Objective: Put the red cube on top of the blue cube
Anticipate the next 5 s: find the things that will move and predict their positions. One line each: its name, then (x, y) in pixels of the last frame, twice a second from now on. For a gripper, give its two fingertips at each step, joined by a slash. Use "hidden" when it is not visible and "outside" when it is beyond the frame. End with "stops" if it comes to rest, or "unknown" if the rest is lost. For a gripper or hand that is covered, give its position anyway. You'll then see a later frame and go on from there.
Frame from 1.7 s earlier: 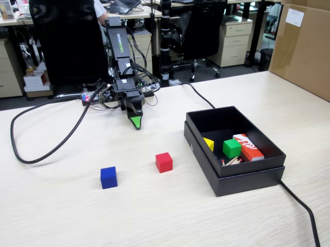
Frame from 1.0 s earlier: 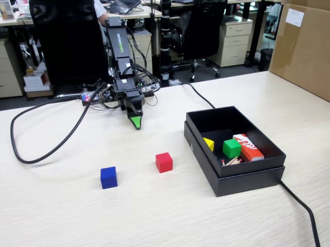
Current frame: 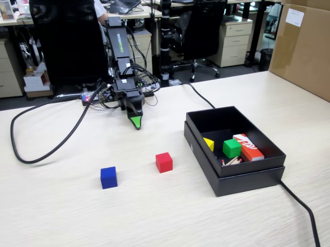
black robot gripper: (138, 129)/(140, 115) (138, 129)/(140, 115) (139, 129)/(140, 115) (139, 127)/(142, 117) (140, 126)/(144, 118) (146, 123)/(153, 120) (153, 127)/(160, 129) (157, 143)/(166, 147) (161, 156)/(170, 163) (162, 158)/(169, 166) (161, 157)/(168, 166)

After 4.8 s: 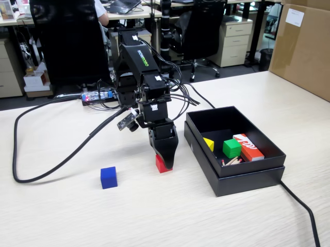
red cube: (164, 163) (163, 156) (158, 149) (139, 142) (108, 147) (106, 156) (106, 158) (107, 163) (107, 167) stops
black robot gripper: (162, 159)/(169, 168) (160, 153)/(167, 163) (157, 147)/(161, 157) (138, 141)/(141, 151) (110, 146)/(109, 157) (107, 154)/(106, 166) (107, 156)/(106, 167) (108, 158)/(107, 168) (119, 154)/(121, 161) (137, 146)/(143, 147) (138, 137)/(144, 134)

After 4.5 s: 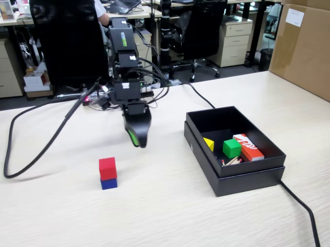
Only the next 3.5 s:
black robot gripper: (137, 146)/(143, 147) (138, 137)/(144, 134) (139, 127)/(145, 121) (139, 128)/(143, 115) stops

